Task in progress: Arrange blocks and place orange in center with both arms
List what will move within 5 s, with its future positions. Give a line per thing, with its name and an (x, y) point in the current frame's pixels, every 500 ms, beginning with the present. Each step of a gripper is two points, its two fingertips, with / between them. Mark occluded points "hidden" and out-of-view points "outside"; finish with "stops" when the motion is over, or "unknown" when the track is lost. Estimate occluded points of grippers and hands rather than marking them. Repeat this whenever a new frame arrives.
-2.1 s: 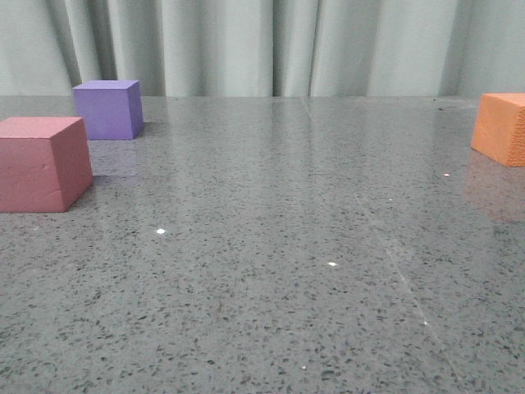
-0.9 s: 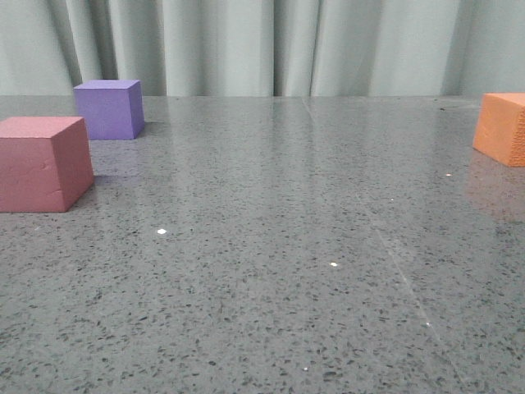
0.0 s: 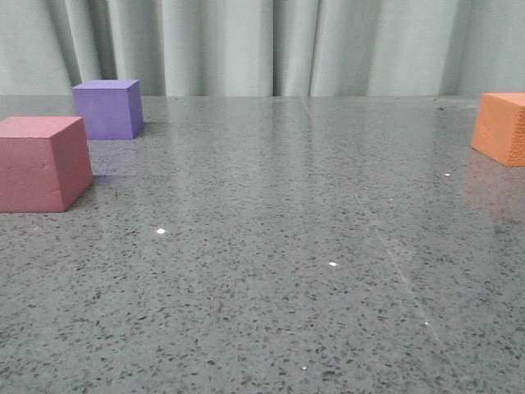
orange foam block: (519, 129) (519, 129) (519, 129) (519, 129) (519, 129) (519, 129) (521, 127) (450, 75) (361, 65) (293, 103) (252, 127)
robot's right gripper: outside outside outside outside (512, 75)/outside (503, 106)/outside (502, 137)/outside (451, 69)/(498, 75) (301, 66)/(348, 69) (233, 128)/(278, 128) (227, 132)/(280, 133)

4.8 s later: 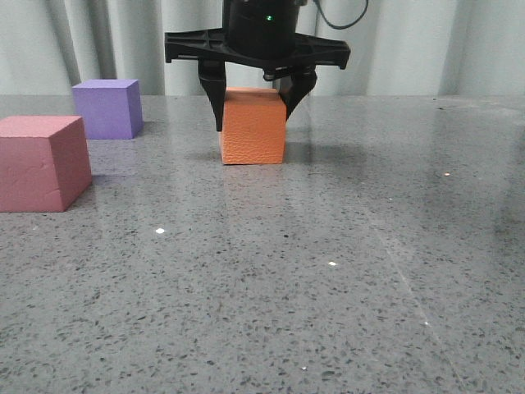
robot's right gripper: (231, 132)/(276, 132) (223, 126)/(281, 128) (232, 25)/(290, 21) outside outside outside outside outside outside outside outside

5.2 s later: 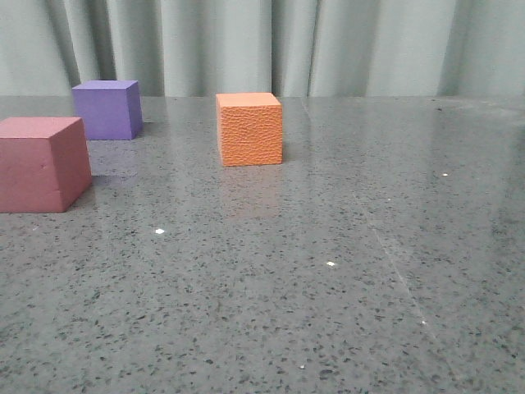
robot's left gripper: outside outside outside outside outside outside outside outside outside (223, 48)/(287, 38) (221, 73)/(284, 63)

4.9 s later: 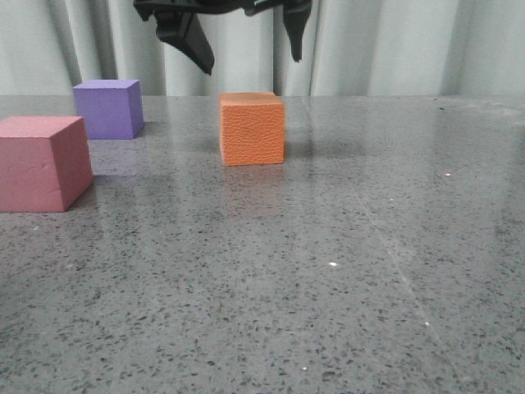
orange foam block: (249, 128) (252, 128) (246, 109) (223, 59) (136, 30) (66, 53) (80, 103) (86, 126) stops
robot's left gripper: (221, 62)/(285, 50) (217, 105)/(280, 97) (239, 135)/(291, 131) (237, 107)/(274, 105) (128, 19)/(170, 24) (55, 55)/(97, 53) (71, 102)/(110, 102) (76, 126)/(114, 127) (73, 125)/(121, 127) (53, 91)/(120, 94) outside

